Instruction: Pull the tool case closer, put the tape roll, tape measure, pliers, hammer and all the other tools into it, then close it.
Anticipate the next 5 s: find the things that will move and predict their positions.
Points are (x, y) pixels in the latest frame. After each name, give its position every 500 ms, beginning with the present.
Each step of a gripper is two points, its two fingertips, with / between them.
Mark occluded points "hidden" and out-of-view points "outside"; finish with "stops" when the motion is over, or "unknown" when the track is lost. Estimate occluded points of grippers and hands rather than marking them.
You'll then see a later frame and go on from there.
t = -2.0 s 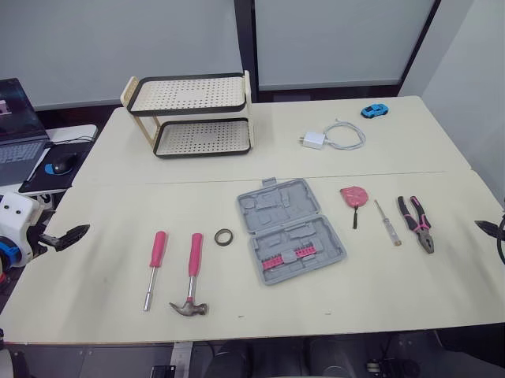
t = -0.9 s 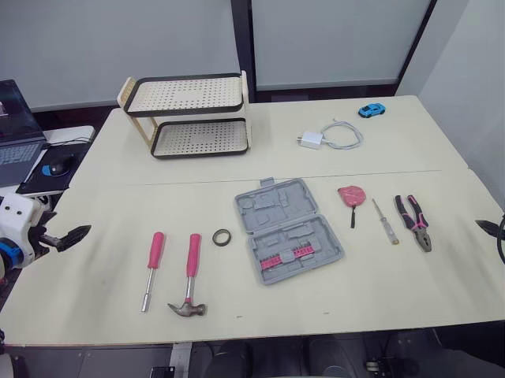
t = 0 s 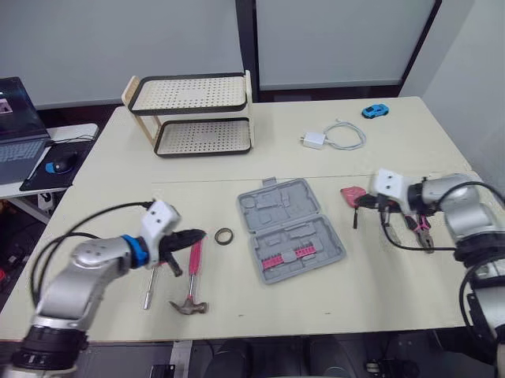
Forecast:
grey tool case: (290, 231) (293, 231) (293, 231) (294, 231) (294, 231) (296, 233) (300, 239) (308, 253) (315, 270) (318, 278) (320, 286)
pink tape measure: (354, 198) hidden hidden (357, 198) (357, 198) (357, 198) (359, 199) (362, 200) stops
left gripper: (206, 234)/(202, 231) (241, 239)/(238, 235) (250, 235)/(248, 233) (257, 233)/(254, 231) (254, 236)/(251, 234) (256, 238)/(254, 236) (263, 241)/(260, 239) (269, 252)/(267, 250) (273, 267)/(271, 265) (276, 273)/(273, 271) (277, 279)/(275, 277)
right gripper: (353, 202)/(357, 199) (337, 209)/(340, 207) (329, 212)/(331, 209) (322, 214)/(325, 211) (324, 215)/(326, 212) (324, 217)/(327, 215) (327, 224)/(329, 223) (339, 243)/(341, 241) (346, 260)/(348, 257) (351, 270)/(353, 268) (355, 279)/(357, 277)

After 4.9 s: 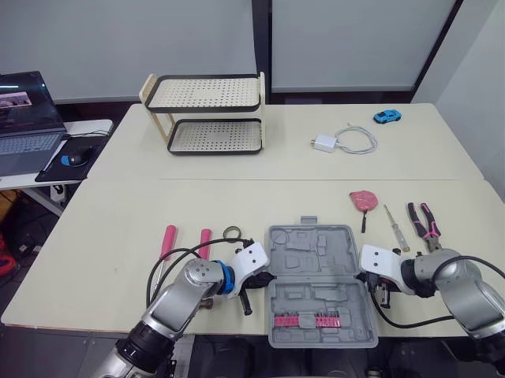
grey tool case: (320, 284) (321, 291) (323, 298) stops
left gripper: (277, 278)/(275, 276) (278, 283)/(275, 281) (278, 289)/(275, 287) (270, 288)/(267, 285) (237, 266)/(231, 261) (168, 213)/(152, 205) (111, 215)/(79, 215) (108, 216)/(72, 215) (122, 213)/(89, 200) (161, 234)/(143, 208) (205, 243)/(201, 220)
right gripper: (354, 277)/(357, 275) (357, 286)/(360, 283) (358, 291)/(361, 288) (364, 289)/(367, 287) (390, 271)/(397, 267) (446, 230)/(463, 220) outside (492, 218)/(503, 206) (366, 209)/(383, 180) (318, 239)/(330, 199) (305, 252)/(317, 209)

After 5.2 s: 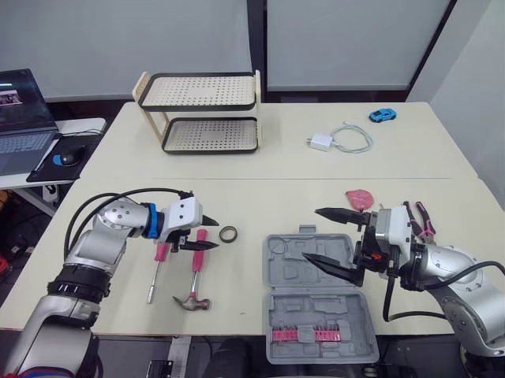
black tape roll: (230, 234) (230, 234) (230, 234) (230, 234) (235, 229) (256, 225) (279, 240) (281, 243) stops
left gripper: (219, 245)/(219, 224) (227, 242)/(227, 229) (232, 243)/(233, 232) (233, 246)/(234, 235) (239, 236)/(239, 232) (260, 233)/(259, 229) (283, 248)/(282, 244) (285, 251)/(284, 247) stops
right gripper: (301, 254)/(314, 211) (305, 257)/(318, 215) (305, 260)/(319, 218) (305, 264)/(320, 222) (310, 269)/(327, 228) (320, 281)/(340, 243) (318, 287)/(340, 252) (316, 289)/(339, 256) (315, 290)/(337, 256) stops

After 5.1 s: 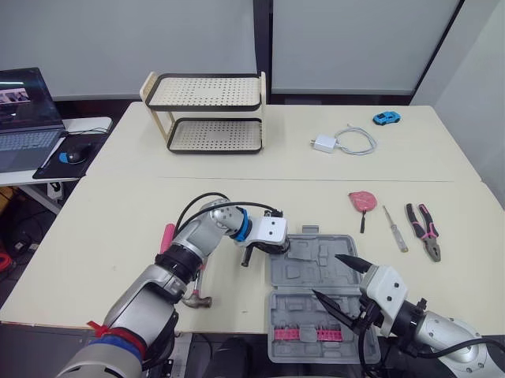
left gripper: (286, 251)/(285, 247) (286, 251)/(286, 247) (285, 254)/(286, 249) (286, 254)/(286, 249) (285, 257)/(288, 247) (288, 254)/(290, 242) (288, 240)/(289, 235) (293, 245)/(292, 235) stops

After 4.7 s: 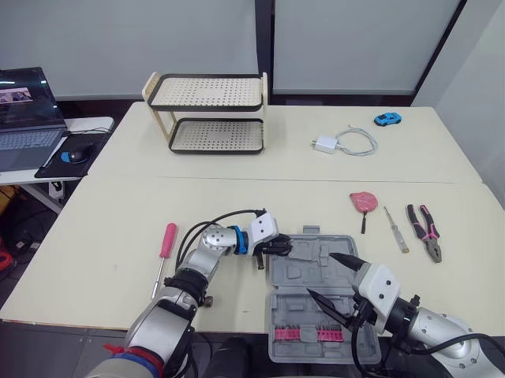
left gripper: (293, 247)/(290, 239) (289, 244)/(289, 235) (262, 217)/(256, 199) (147, 214)/(118, 198) (118, 222)/(84, 214) (170, 191)/(142, 173) (203, 197)/(187, 170) (131, 208)/(114, 189) (148, 204)/(131, 182) (273, 210)/(265, 170) (297, 217)/(290, 176)
right gripper: (306, 288)/(328, 254) (310, 280)/(333, 247) (349, 251)/(375, 223) (466, 242)/(503, 232) (494, 251)/(503, 239) (450, 241)/(478, 226) (426, 247)/(448, 220) (471, 249)/(489, 221) (460, 233)/(481, 208) (366, 227)/(392, 211) (354, 222)/(382, 215)

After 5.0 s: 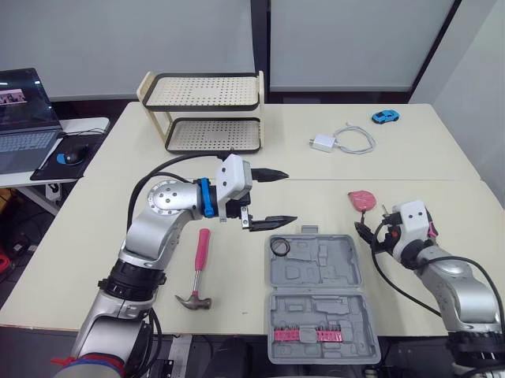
pink tape measure: (362, 201) (362, 201) (362, 201) (362, 201) (364, 202) (370, 228) (376, 264) (380, 285) (383, 302) stops
left gripper: (297, 217)/(290, 176) (299, 216)/(290, 174) (298, 215)/(290, 175) (297, 216)/(290, 176) (298, 218)/(290, 178) (301, 249)/(300, 205) (295, 271)/(297, 225) (296, 284)/(300, 236) (298, 295)/(301, 245) (298, 300)/(301, 249) (299, 308)/(302, 256)
right gripper: (354, 222)/(382, 215) (354, 219)/(374, 212) (352, 218)/(369, 211) (356, 218)/(366, 213) (364, 220)/(368, 217) (376, 245)/(380, 242) (383, 283)/(387, 281) (386, 306)/(390, 304) (390, 324)/(396, 320) (401, 324)/(414, 307) (410, 327)/(417, 294)

